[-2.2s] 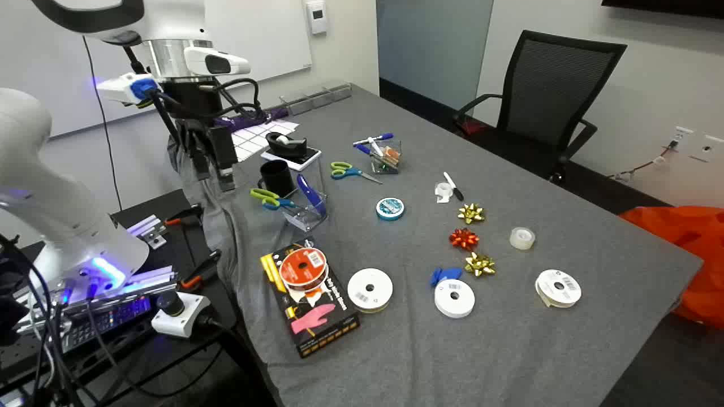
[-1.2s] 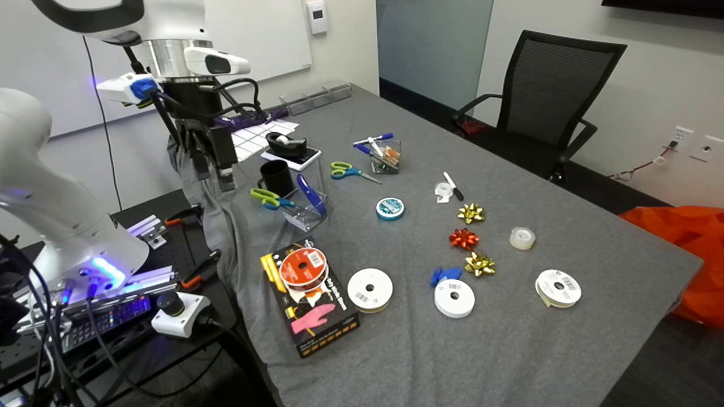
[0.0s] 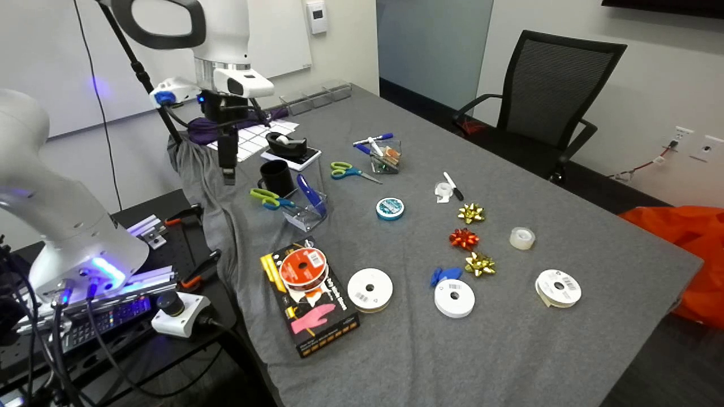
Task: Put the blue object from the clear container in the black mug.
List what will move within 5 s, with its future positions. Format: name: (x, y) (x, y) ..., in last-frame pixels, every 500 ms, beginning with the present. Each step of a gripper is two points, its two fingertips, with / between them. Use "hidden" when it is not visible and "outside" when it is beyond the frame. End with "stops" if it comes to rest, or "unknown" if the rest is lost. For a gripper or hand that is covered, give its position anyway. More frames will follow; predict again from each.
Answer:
gripper: (232, 183)/(232, 166) (257, 160)/(264, 138) (285, 151)/(298, 130) (301, 166)/(315, 148) (303, 171)/(317, 153) (304, 171)/(317, 153) (300, 182)/(313, 164) (297, 195)/(310, 178) (300, 197)/(307, 188) (302, 194)/(305, 190) (303, 190)/(307, 184)

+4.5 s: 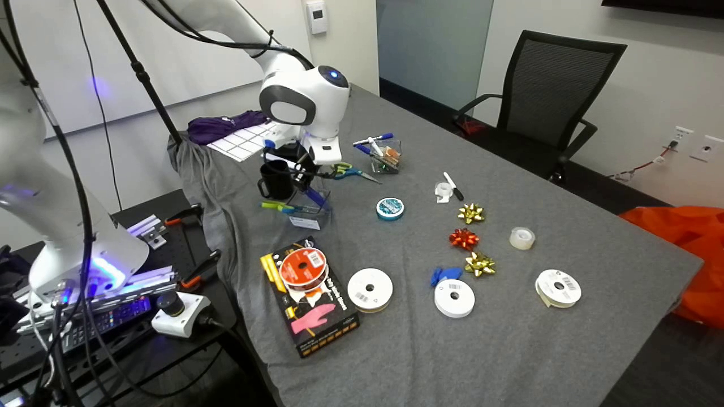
blue pen-shaped object: (313, 194) (311, 192) (309, 190) (311, 192) (311, 192) (306, 188) (299, 183) (288, 170) (275, 153) (262, 137) (261, 151)
gripper: (302, 194)/(305, 190) (303, 190)/(308, 184) (307, 184)/(307, 183) (305, 186)/(307, 182) (296, 190)/(302, 181) (296, 188)/(299, 185) (288, 180)/(291, 176) (273, 155)/(275, 152) (255, 129)/(258, 125) (253, 126)/(256, 123) (259, 141)/(262, 138)

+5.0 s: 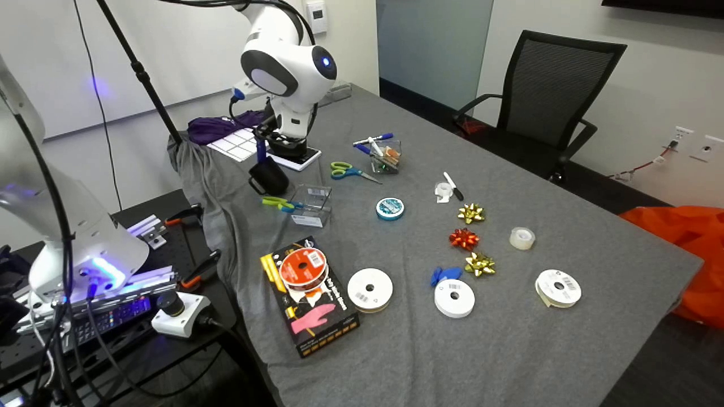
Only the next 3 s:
blue pen-shaped object: (261, 151) (261, 159) (257, 164) (252, 168) (252, 179) stops
black mug: (268, 177) (262, 177) (259, 181) (254, 186) stops
gripper: (259, 141)/(262, 138) (260, 147)/(263, 144) (255, 152)/(258, 149) (251, 155)/(255, 152) (251, 162)/(254, 158) (247, 165)/(258, 151) (264, 176)/(275, 155)

